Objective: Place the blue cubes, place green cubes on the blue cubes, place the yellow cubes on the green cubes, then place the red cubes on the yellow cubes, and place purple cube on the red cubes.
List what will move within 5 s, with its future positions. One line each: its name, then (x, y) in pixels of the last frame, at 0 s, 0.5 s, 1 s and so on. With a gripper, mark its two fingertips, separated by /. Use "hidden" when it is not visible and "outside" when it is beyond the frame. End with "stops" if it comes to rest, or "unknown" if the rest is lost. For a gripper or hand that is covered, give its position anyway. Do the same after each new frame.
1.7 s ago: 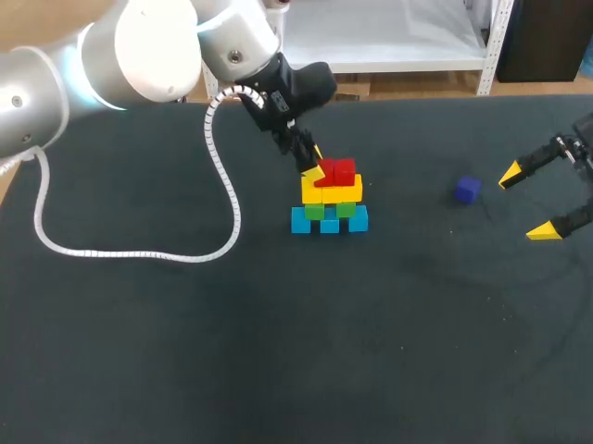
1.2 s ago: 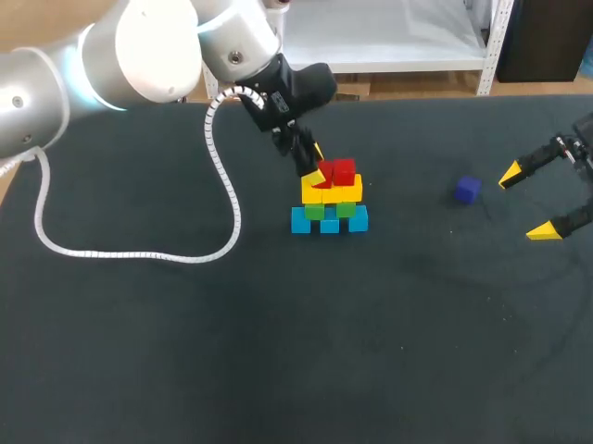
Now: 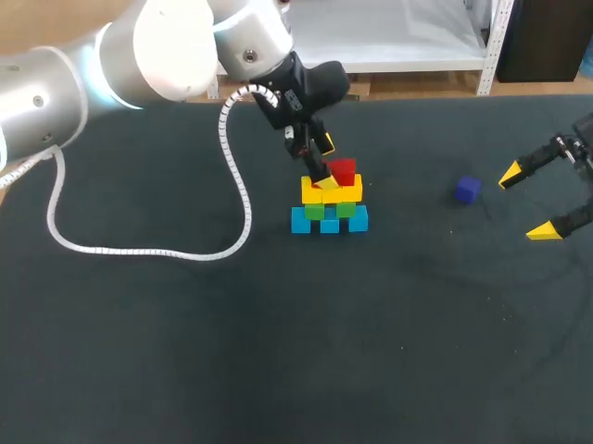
robot's left gripper: (329, 153)/(331, 186) (332, 150)/(334, 183) (331, 146)/(333, 179) (332, 146)/(334, 179) (332, 145)/(334, 178) (333, 145)/(334, 178) (324, 144)/(321, 177) (272, 152)/(265, 186) (212, 157)/(192, 196) (168, 154)/(144, 197) (162, 150)/(137, 196)

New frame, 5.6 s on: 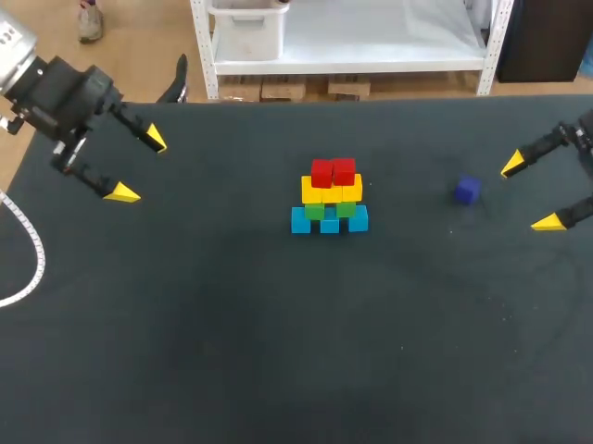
purple cube: (467, 190) (467, 190) (467, 190) (467, 190) (469, 190) (472, 183) (464, 153) (434, 131) (387, 137) (359, 144) (347, 150)
robot's right gripper: (532, 225)/(505, 176) (536, 202)/(495, 160) (503, 194)/(460, 161) (498, 197)/(452, 173) (490, 198)/(456, 182) (479, 193)/(463, 185) (469, 152)/(457, 143) (438, 133)/(427, 123) (383, 138)/(378, 126) (352, 150)/(351, 134) (341, 155)/(343, 137)

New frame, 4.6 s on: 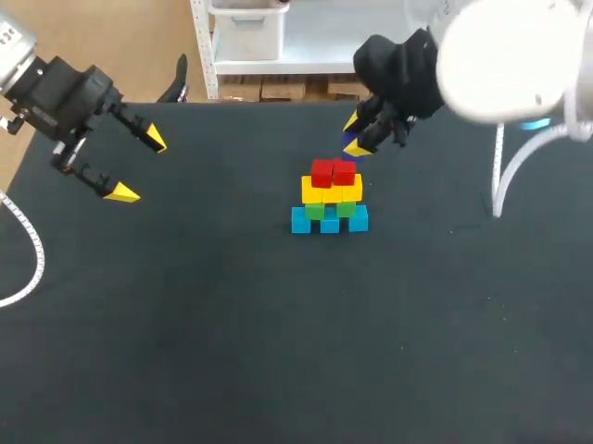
purple cube: (354, 146) (346, 151) (341, 153) (340, 152) (339, 152) (338, 154) (337, 155) (336, 156) stops
robot's right gripper: (350, 151)/(350, 135) (341, 154)/(342, 137) (334, 160)/(335, 142) (337, 154)/(337, 138) (337, 158)/(336, 142) (334, 154)/(332, 139) (335, 159)/(334, 145) stops

